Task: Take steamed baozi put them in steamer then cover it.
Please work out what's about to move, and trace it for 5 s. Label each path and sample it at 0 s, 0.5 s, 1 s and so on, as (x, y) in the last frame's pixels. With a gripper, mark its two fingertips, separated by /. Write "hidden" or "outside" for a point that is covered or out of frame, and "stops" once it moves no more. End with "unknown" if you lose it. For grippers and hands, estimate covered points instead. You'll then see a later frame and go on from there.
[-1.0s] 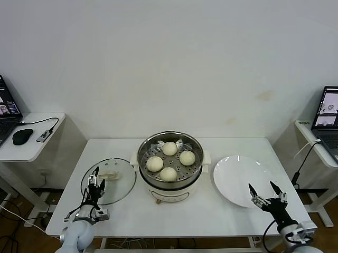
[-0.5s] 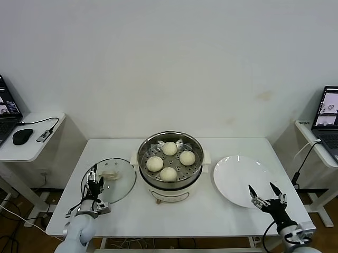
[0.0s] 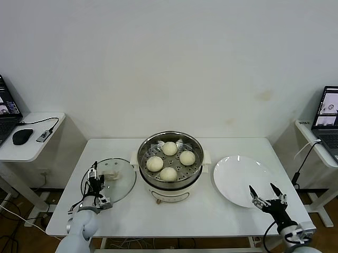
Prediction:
glass lid with cream handle: (109, 180) (109, 180) (109, 180) (108, 180) (107, 179) (102, 179) (97, 174) (96, 167) (111, 161) (141, 154) (167, 149)
robot's left gripper: (98, 162)/(104, 175) (98, 159)/(105, 171) (98, 157)/(105, 169) (100, 161)/(105, 169) (103, 166)/(104, 167) (99, 165)/(100, 166) (80, 161)/(81, 162) (74, 148)/(75, 149) (99, 143)/(99, 145) (131, 136)/(131, 138) (162, 130)/(163, 132)
robot's right gripper: (273, 186)/(253, 187) (273, 187)/(253, 188) (272, 187)/(253, 188) (273, 187)/(253, 188) (272, 188)/(252, 189) (269, 185)/(250, 186) (269, 184)/(249, 186) (272, 185)/(251, 187) (273, 185)/(252, 186) (273, 191)/(252, 191) (274, 193)/(252, 194)

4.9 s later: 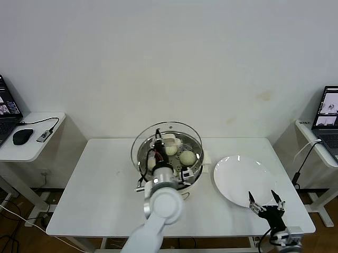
glass lid with cream handle: (166, 149) (171, 150) (173, 152) (171, 154) stops
robot's left gripper: (157, 131)/(157, 132) (172, 133)/(172, 134) (169, 134)/(169, 135) (167, 137)/(167, 138) (167, 137)/(167, 139) (167, 138)/(167, 140) (169, 139)/(169, 143) (172, 134)/(174, 148) (169, 135)/(174, 152) (143, 131)/(159, 145) (104, 170)/(127, 177)
robot's right gripper: (274, 193)/(252, 193) (274, 194)/(252, 194) (274, 193)/(252, 194) (274, 193)/(253, 193) (274, 193)/(253, 194) (275, 195)/(254, 195) (276, 196)/(255, 196) (278, 197)/(256, 197) (275, 197)/(253, 198) (266, 195)/(245, 196) (257, 197)/(236, 198)

